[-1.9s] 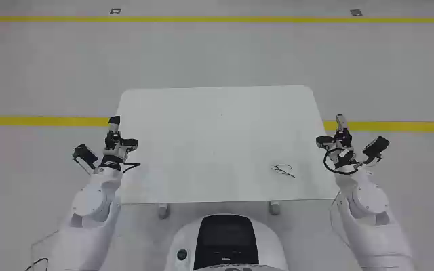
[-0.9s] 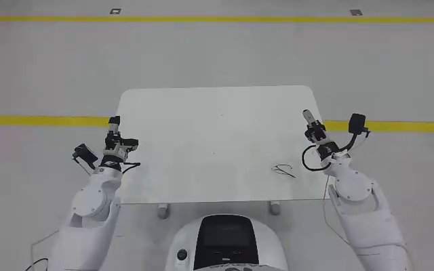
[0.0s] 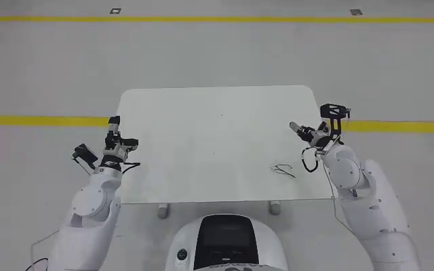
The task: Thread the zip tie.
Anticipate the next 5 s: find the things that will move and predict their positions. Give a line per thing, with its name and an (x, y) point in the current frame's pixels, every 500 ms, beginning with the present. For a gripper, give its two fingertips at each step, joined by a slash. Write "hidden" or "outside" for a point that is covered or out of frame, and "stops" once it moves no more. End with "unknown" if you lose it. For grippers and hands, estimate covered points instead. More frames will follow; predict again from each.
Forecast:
right gripper: (292, 124)/(323, 124) (289, 129)/(320, 126) (287, 146)/(316, 135) (282, 162)/(307, 150) (278, 168)/(301, 155) (277, 172)/(296, 157) (276, 176)/(292, 160) stops

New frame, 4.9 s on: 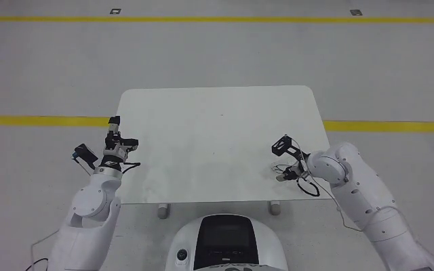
right gripper: (277, 180)/(292, 163) (282, 174)/(289, 162) (281, 173)/(287, 163) (280, 172)/(285, 164) (280, 171)/(285, 164) stops

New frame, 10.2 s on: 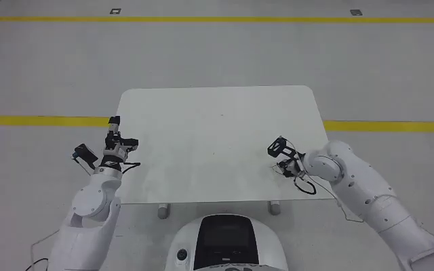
black zip tie: (283, 169) (284, 169) (285, 168) (285, 167) (284, 167) (285, 162) (286, 160) (288, 158) (288, 155) (286, 153) (284, 152)
left gripper: (115, 118)/(136, 142) (115, 118)/(136, 142) (115, 118)/(136, 142) (115, 118)/(136, 142) (115, 118)/(136, 142) (115, 118)/(136, 142) (115, 118)/(136, 142) (115, 118)/(136, 142) (122, 120)/(140, 144) (141, 126)/(153, 150) (174, 136)/(177, 160)
right gripper: (279, 166)/(279, 164) (281, 165)/(282, 163) (284, 165)/(285, 161) (286, 164)/(287, 160) (285, 163)/(286, 159) (286, 159)/(288, 154) (288, 157)/(290, 152) (290, 157)/(292, 151) (290, 154)/(292, 149) (288, 151)/(291, 146) (287, 151)/(290, 146)

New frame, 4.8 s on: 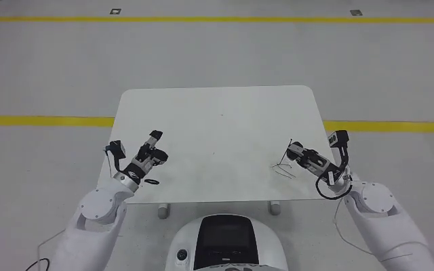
black zip tie: (285, 152) (282, 152) (278, 150) (276, 150) (275, 149) (273, 151) (272, 149) (270, 149) stops
left gripper: (158, 132)/(165, 157) (198, 142)/(195, 166) (215, 142)/(209, 166) (228, 142)/(221, 165) (237, 142)/(228, 165) (259, 144)/(245, 167) (268, 146)/(254, 167) (269, 147)/(258, 168) (268, 146)/(259, 166) (267, 145)/(259, 165) (267, 144)/(260, 163)
right gripper: (288, 151)/(291, 146) (285, 152)/(288, 147) (281, 150)/(284, 145) (278, 151)/(282, 145) (277, 151)/(281, 145) (275, 152)/(279, 146) (274, 151)/(278, 145) (272, 150)/(276, 144) (271, 151)/(275, 144) stops

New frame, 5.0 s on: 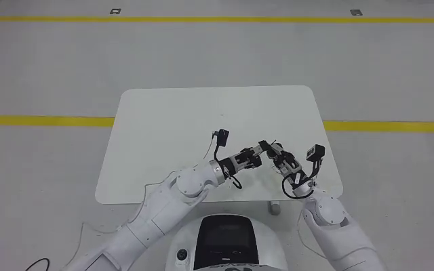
black zip tie: (267, 149) (267, 149) (265, 149) (258, 149) (253, 150) (251, 159) (248, 166) (248, 172) (255, 176) (256, 174) (258, 174)
left gripper: (267, 144)/(260, 163) (264, 147)/(262, 159) (261, 149)/(263, 156) (257, 147)/(258, 154) (253, 149)/(254, 155) (250, 157)/(249, 163) (245, 164)/(244, 171) (244, 170)/(243, 177) (248, 173)/(246, 180) stops
right gripper: (269, 151)/(273, 145) (269, 151)/(273, 145) (269, 152)/(273, 145) (272, 153)/(279, 141) (273, 158)/(286, 140) (270, 165)/(282, 147) (269, 172)/(281, 155) (268, 177)/(281, 160) (266, 180)/(282, 163) stops

